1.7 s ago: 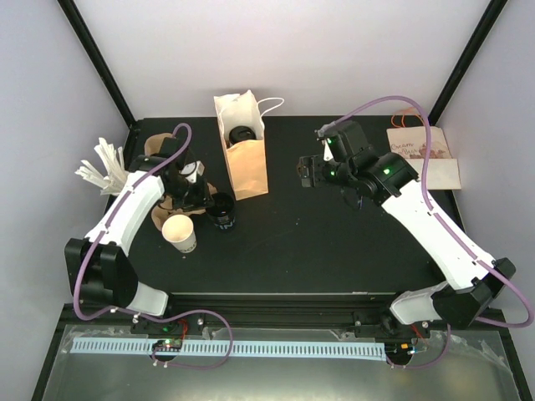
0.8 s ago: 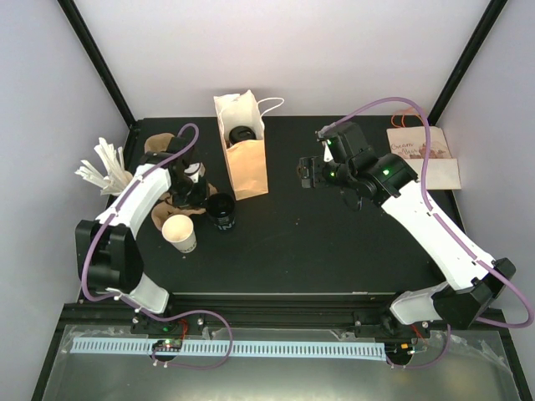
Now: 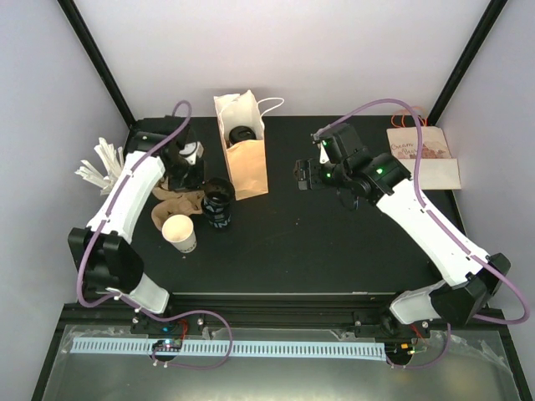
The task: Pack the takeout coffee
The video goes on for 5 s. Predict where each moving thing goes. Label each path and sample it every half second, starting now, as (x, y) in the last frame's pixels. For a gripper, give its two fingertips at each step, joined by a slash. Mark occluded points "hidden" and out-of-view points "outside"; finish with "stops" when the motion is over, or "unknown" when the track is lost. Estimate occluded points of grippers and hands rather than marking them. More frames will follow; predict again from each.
black printed coffee cup: (217, 196) (250, 234) (291, 276) (331, 305) (345, 289) (356, 278) (352, 272) (349, 266) (335, 252) (302, 223) (286, 209)
left gripper: (207, 185)/(202, 190) (232, 191)/(225, 197) (259, 202)/(251, 209) (288, 229)/(279, 236) (300, 258)/(291, 265) (304, 267)/(295, 274) (303, 259)/(294, 266) (302, 251)/(293, 258) (297, 242)/(288, 250) (287, 230)/(275, 239) (284, 220)/(270, 230)
right gripper: (297, 168)/(299, 184) (305, 176)/(307, 193) (316, 193)/(318, 209) (326, 214)/(328, 230) (334, 245)/(346, 259) (343, 271)/(366, 284) (339, 266)/(363, 271) (335, 260)/(360, 258) (324, 244)/(347, 242) (301, 208)/(317, 221) (290, 190)/(303, 211)

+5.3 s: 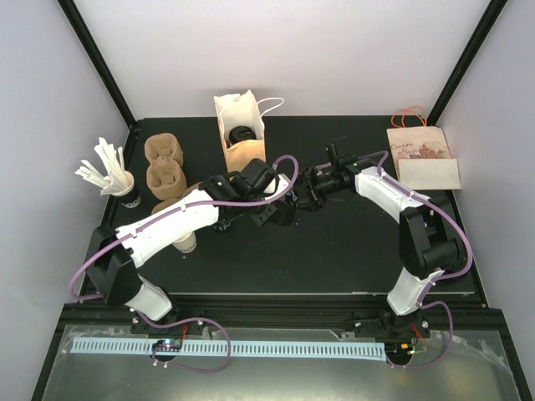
black printed coffee cup: (285, 207) (285, 215) (289, 230) (296, 230) stops
black plastic lid: hidden hidden hidden hidden (444, 262) (444, 262) hidden hidden hidden hidden (436, 220)
stack of black lids: hidden hidden hidden hidden (444, 265) (444, 265) hidden hidden hidden hidden (436, 222)
left gripper: (287, 216)/(273, 224) (285, 217)/(273, 225) (288, 223)/(277, 228) (295, 218)/(285, 224) (298, 209)/(288, 215) (297, 205)/(288, 212) (295, 208)/(286, 216) stops
right gripper: (289, 189)/(303, 210) (304, 178)/(318, 205) (322, 194)/(348, 212) (338, 214)/(366, 227) (382, 215)/(402, 234) (433, 215)/(441, 237) (445, 224)/(452, 243) (446, 229)/(456, 248) (446, 226)/(456, 247) (436, 201)/(448, 228) (425, 171)/(438, 204)

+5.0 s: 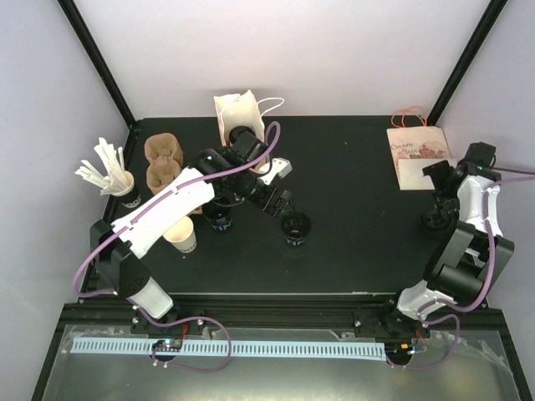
right gripper: (424, 170)/(437, 203) (428, 185)/(442, 211) (424, 191)/(441, 213) (421, 192)/(439, 214) (422, 197)/(439, 216) stops

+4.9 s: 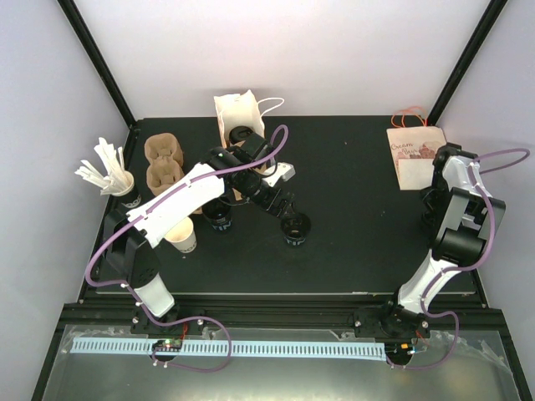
black plastic lid: (436, 220) (436, 220) (436, 220) (436, 219) (433, 212) (356, 200) (340, 215) (341, 216) (341, 216) (344, 216) (338, 211)
right gripper: (422, 199)/(441, 217) (422, 192)/(440, 214) (422, 191)/(441, 212) (423, 197)/(443, 214) (421, 194)/(443, 209) (344, 191)/(371, 202) (328, 205)/(356, 214) (328, 204)/(357, 208) (327, 207)/(357, 209) (330, 210)/(358, 211) (325, 205)/(352, 207)

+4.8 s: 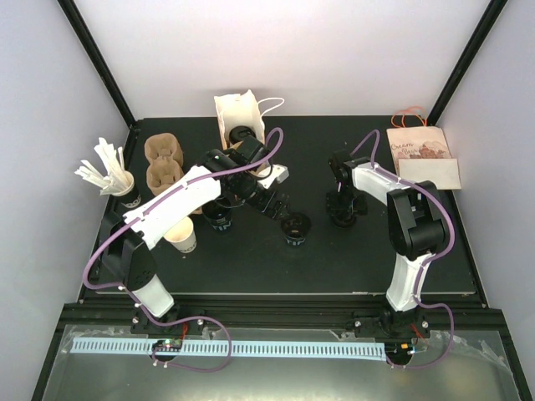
black plastic lid: (344, 216) (330, 203) (305, 212) (297, 221) stops
left gripper: (288, 211)/(279, 220) (279, 206)/(273, 213) (274, 201)/(268, 207) (271, 202)/(266, 208) (269, 202)/(264, 208) (268, 203)/(263, 210) (271, 206)/(262, 214) (274, 217)/(268, 225) (278, 221)/(273, 229) stops
right gripper: (331, 211)/(358, 212) (317, 197)/(345, 200) (292, 205)/(320, 209) (283, 214)/(312, 215) (281, 221)/(309, 217) (281, 223)/(308, 217) (281, 220)/(308, 216) (306, 215)/(311, 221) (309, 214)/(308, 224) (309, 213)/(307, 221) (313, 213)/(309, 221)

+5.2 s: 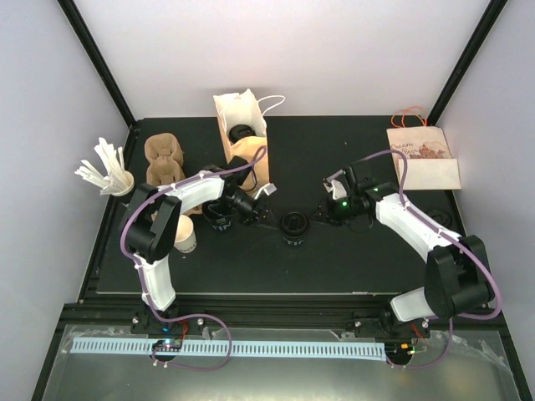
left gripper: (278, 222)/(276, 230) (281, 221)/(278, 228) (281, 222)/(278, 228) (281, 222)/(278, 229) (279, 222)/(278, 228) (279, 219)/(278, 225) (283, 212)/(280, 218) (282, 212)/(280, 217) stops
right gripper: (314, 213)/(310, 221) (315, 216)/(311, 224) (316, 217)/(311, 224) (316, 217)/(312, 225) (316, 219)/(309, 229) (317, 219)/(309, 230) (317, 215)/(311, 228) (317, 217)/(310, 232) (315, 219)/(307, 234) stops

